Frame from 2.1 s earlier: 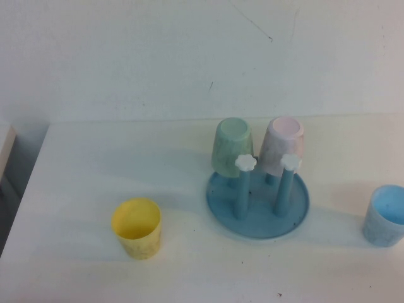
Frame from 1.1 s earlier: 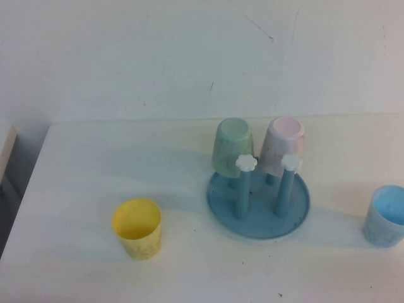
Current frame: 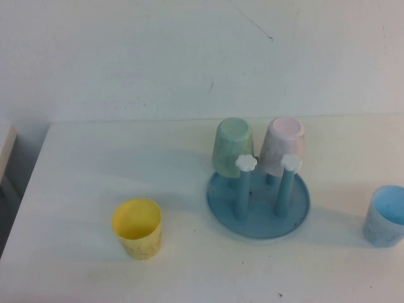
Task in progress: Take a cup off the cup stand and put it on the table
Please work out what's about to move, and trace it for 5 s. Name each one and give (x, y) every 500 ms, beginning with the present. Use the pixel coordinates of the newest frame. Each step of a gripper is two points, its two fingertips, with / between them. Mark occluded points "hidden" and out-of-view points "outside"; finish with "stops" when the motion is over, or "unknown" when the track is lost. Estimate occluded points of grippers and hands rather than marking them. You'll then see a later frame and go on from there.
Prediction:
pink cup: (282, 146) (282, 146) (282, 146) (282, 146) (282, 146) (282, 146) (281, 147) (284, 126) (284, 123) (280, 142) (276, 157)
robot's right gripper: outside outside outside (313, 119)/(329, 107) (288, 134)/(313, 114) (280, 146)/(304, 126) (277, 155)/(299, 136) (279, 144)/(299, 127) (302, 68)/(331, 51) (284, 178)/(302, 181) (284, 139)/(285, 173)

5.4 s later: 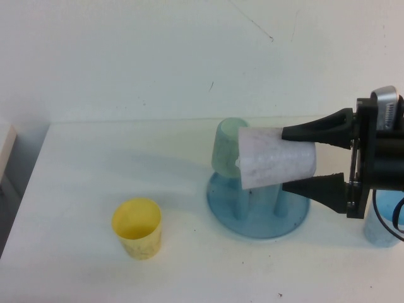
pink cup: (276, 158) (276, 158) (275, 157) (274, 163) (274, 175) (274, 172) (275, 158) (275, 157) (275, 131) (278, 125) (283, 111)
robot's left gripper: outside (12, 300)/(12, 300) (17, 288)/(17, 288) outside outside (125, 240)/(144, 254) (164, 169)/(175, 180) (215, 139)/(227, 155) (236, 137)/(249, 152) (295, 129)/(310, 144) (314, 130)/(318, 134)
robot's right gripper: (284, 135)/(284, 177) (284, 136)/(284, 176) (284, 137)/(284, 174) (283, 145)/(285, 173) (281, 161)/(286, 188) (281, 159)/(286, 188) (283, 140)/(284, 173) (284, 136)/(284, 176) (284, 112)/(283, 150) (284, 112)/(284, 146) (289, 102)/(288, 130)

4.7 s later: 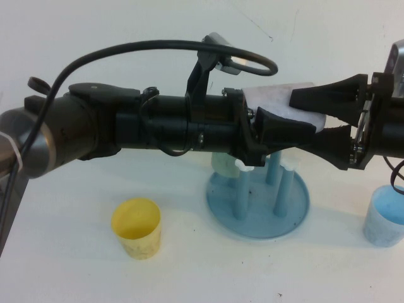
pink cup: (283, 114) (283, 110) (282, 108) (264, 113) (233, 121) (191, 232) (196, 242) (199, 243) (202, 245) stops
robot's left gripper: (314, 133)/(318, 137) (314, 130)/(318, 134) (314, 129)/(318, 134) (316, 132)/(318, 135) (254, 144)/(256, 146) (202, 254)/(203, 257) (199, 270)/(200, 273) (199, 262)/(206, 281) (214, 211)/(221, 224) (195, 185)/(196, 185) (118, 286)/(118, 286)
robot's right gripper: (288, 104)/(287, 135) (289, 102)/(288, 129) (288, 105)/(288, 126) (293, 110)/(294, 127) (330, 123)/(336, 133) (329, 140)/(336, 144) (329, 140)/(336, 144) (329, 140)/(336, 144) (330, 140)/(337, 143) (345, 134)/(352, 126) (398, 103)/(398, 101)

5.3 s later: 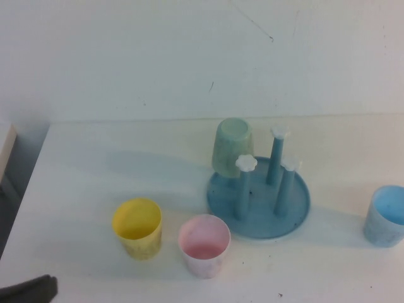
robot's left gripper: (55, 286)/(55, 286) outside stops
robot's right gripper: outside (399, 155)/(399, 155) (370, 185)/(370, 185) (367, 191)/(367, 191) (397, 165)/(397, 165) outside outside outside outside outside outside

